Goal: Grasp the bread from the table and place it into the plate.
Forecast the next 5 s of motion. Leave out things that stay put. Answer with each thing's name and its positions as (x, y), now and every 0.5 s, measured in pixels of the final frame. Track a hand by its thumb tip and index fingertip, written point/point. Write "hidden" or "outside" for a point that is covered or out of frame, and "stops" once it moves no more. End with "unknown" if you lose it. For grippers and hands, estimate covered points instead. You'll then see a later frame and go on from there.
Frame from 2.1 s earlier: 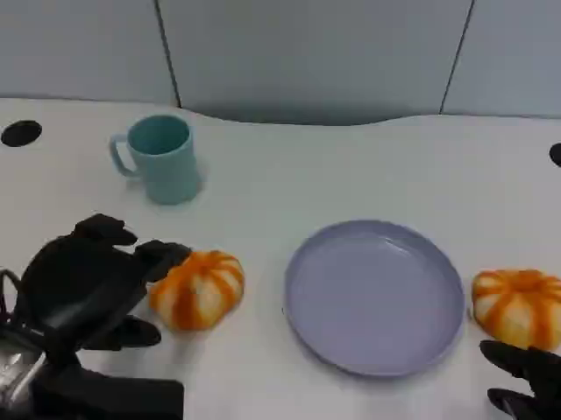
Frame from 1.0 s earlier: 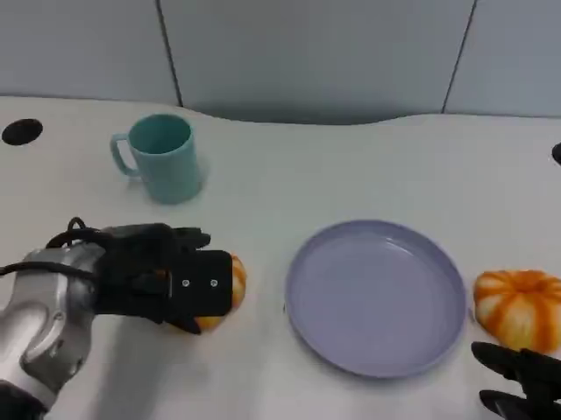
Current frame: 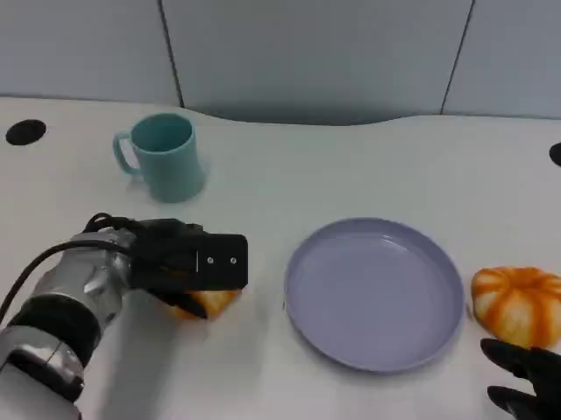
orange striped ring bread: (198, 282) (200, 282) (200, 276) (202, 270) (201, 267) (208, 255) (248, 239) (315, 233) (367, 239) (367, 278) (391, 253)
left robot hand: (206, 317)/(221, 252) (206, 317)/(219, 251) (210, 308)/(216, 246) (214, 297)/(210, 241) (214, 296)/(208, 241) (221, 284)/(210, 233) (257, 269)/(246, 218) (316, 268)/(314, 212) (360, 277)/(369, 218) (349, 316)/(373, 257) (352, 306)/(392, 238)
right robot hand: (487, 390)/(480, 343) (489, 386)/(482, 339) (491, 387)/(485, 339) (491, 387)/(486, 339) (492, 385)/(486, 338) (492, 385)/(486, 338) (489, 383)/(484, 336) (481, 384)/(477, 336) (473, 385)/(469, 337) (463, 388)/(459, 340) (461, 388)/(457, 340)

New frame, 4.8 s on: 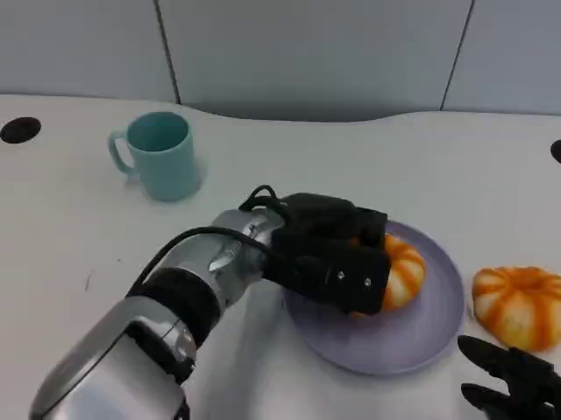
orange striped ring bread: (378, 274) (412, 222) (394, 220) (362, 239) (370, 247) (367, 261) (377, 266) (387, 271) (394, 275) stops
left robot hand: (349, 313)/(380, 252) (357, 295)/(410, 218) (340, 285)/(394, 216) (331, 278)/(375, 228) (330, 284)/(374, 234) (331, 289)/(371, 246) (326, 288)/(370, 240) (322, 287)/(369, 234) (314, 284)/(361, 231) (289, 271)/(318, 237) (248, 297)/(251, 267)
right robot hand: (461, 388)/(458, 339) (460, 389)/(456, 340) (461, 391)/(457, 342) (463, 392)/(459, 342) (464, 393)/(460, 344) (463, 392)/(459, 342) (463, 392)/(459, 342) (463, 391)/(459, 342) (463, 392)/(460, 343) (466, 393)/(462, 345) (471, 395)/(468, 348)

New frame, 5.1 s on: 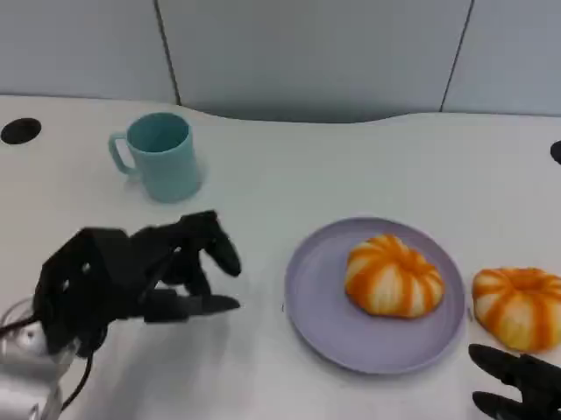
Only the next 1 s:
left robot hand: (238, 304)/(237, 274) (198, 336)/(186, 321) (188, 343)/(174, 332)
right robot hand: (472, 396)/(469, 348) (477, 394)/(473, 346) (485, 389)/(480, 342)

